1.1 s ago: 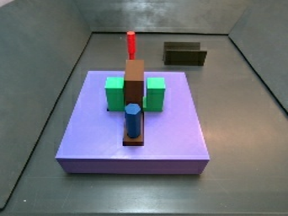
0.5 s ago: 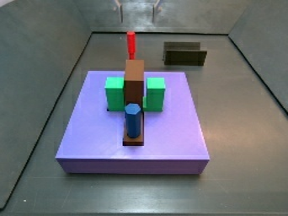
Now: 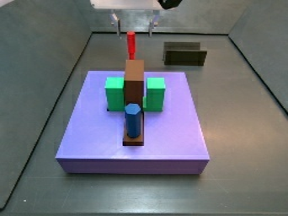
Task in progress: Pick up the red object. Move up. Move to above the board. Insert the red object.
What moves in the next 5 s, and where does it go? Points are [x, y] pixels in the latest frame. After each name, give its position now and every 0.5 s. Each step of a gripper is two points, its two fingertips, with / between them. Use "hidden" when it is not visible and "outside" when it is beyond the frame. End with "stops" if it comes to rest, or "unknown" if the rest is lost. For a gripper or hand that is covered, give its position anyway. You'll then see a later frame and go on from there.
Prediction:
red peg: [131, 48] [131, 48] [132, 48] [131, 48] [131, 47] [133, 39] hidden hidden hidden hidden [141, 2]
gripper: [149, 36]/[120, 35] [147, 42]/[118, 40] [138, 41]/[125, 40] [138, 40]/[125, 40] [138, 39]/[125, 39] [139, 33]/[126, 32] outside outside outside outside outside

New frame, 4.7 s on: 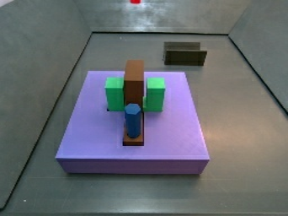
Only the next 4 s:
red peg: [135, 0] [144, 4] [146, 5] [142, 18] [140, 25] [139, 29] [138, 41] [138, 51] [140, 56]
gripper: outside outside outside [152, 2]/[130, 1] [151, 10]/[129, 9] [149, 15]/[127, 13] [149, 29]/[129, 28] [148, 40]/[128, 38] [151, 45]/[132, 44]

